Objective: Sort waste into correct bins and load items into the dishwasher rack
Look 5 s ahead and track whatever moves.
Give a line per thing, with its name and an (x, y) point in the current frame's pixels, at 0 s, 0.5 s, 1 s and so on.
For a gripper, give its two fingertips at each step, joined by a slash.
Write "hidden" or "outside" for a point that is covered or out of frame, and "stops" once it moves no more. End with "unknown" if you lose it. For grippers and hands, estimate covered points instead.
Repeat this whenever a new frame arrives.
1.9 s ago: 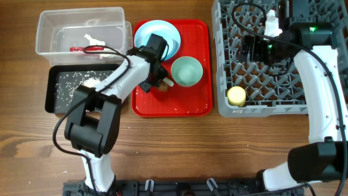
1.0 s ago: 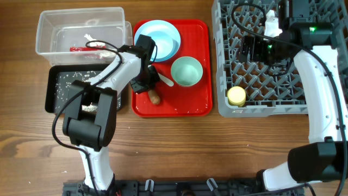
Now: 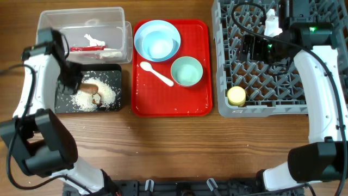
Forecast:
green bowl: (186, 71) (186, 71) (186, 71) (186, 71) (186, 72) (184, 72) (198, 43) hidden (252, 2) (246, 5) (238, 13)
robot's left gripper: (79, 87)/(79, 86) (83, 99)/(84, 87) (76, 89)/(83, 66) (62, 75)/(73, 48) stops
robot's right gripper: (237, 53)/(264, 57) (237, 53)/(264, 57) (223, 45)/(245, 45) (190, 58)/(206, 52) (192, 65)/(199, 62) (195, 66)/(195, 66) (213, 43)/(213, 43) outside outside outside (240, 7)/outside

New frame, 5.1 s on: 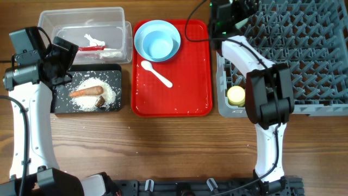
light blue bowl: (158, 45) (158, 45) (158, 45) (157, 46) (170, 40) (227, 11) (240, 22) (254, 33) (264, 43) (257, 49) (251, 55)
robot's right gripper: (236, 6)/outside (200, 8)/outside (159, 40)/(175, 39) (167, 47)/(171, 48) (176, 45)/(176, 45) (264, 8)/(265, 8) (284, 20)/(284, 20) (276, 33)/(276, 33) (260, 34)/(262, 32) (240, 41)/(256, 23) (179, 29)/(206, 15)

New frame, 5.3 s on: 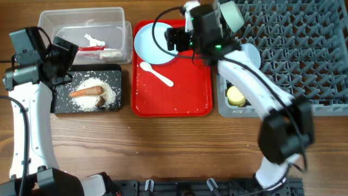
light blue plate: (157, 43) (157, 43) (155, 47) (161, 47) (191, 27) (233, 4) (258, 11) (283, 18) (282, 27) (281, 32) (281, 32)
white plastic spoon: (157, 73) (157, 73) (156, 75) (157, 84) (160, 97) stops
robot's right gripper: (166, 35)/(189, 32) (167, 48)/(187, 53) (173, 56)/(176, 56) (183, 53)/(183, 53) (205, 27)/(205, 27) outside outside (307, 1)/(308, 1) (293, 13)/(302, 9) (281, 8)/outside (182, 42)/(205, 39)

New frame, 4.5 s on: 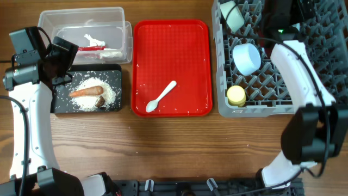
white plastic spoon: (160, 97) (160, 97) (160, 97) (159, 97) (153, 96) (146, 95) hidden hidden hidden hidden hidden
robot's right gripper: (281, 8)/outside (182, 42)/(205, 39) (159, 91)/(174, 95) (149, 103)/(162, 106) (149, 104)/(155, 105) (148, 103)/(148, 103) (150, 99)/(151, 99) (158, 88)/(158, 88) (244, 58)/(244, 58) (272, 78)/(272, 78) (267, 69)/(264, 94)

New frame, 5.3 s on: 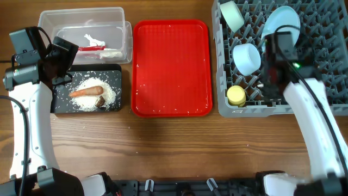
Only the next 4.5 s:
robot's left gripper: (63, 75)/(73, 48) (63, 75)/(73, 48) (63, 75)/(73, 48) (63, 75)/(73, 48) (63, 75)/(73, 48) (63, 75)/(73, 48) (60, 80)/(71, 53) (75, 91)/(102, 82) (84, 105)/(111, 101) (87, 108)/(114, 103)
robot's right gripper: (275, 60)/(276, 90) (255, 92)/(289, 93) (259, 64)/(296, 60) (247, 85)/(280, 79) (241, 102)/(271, 97) stops

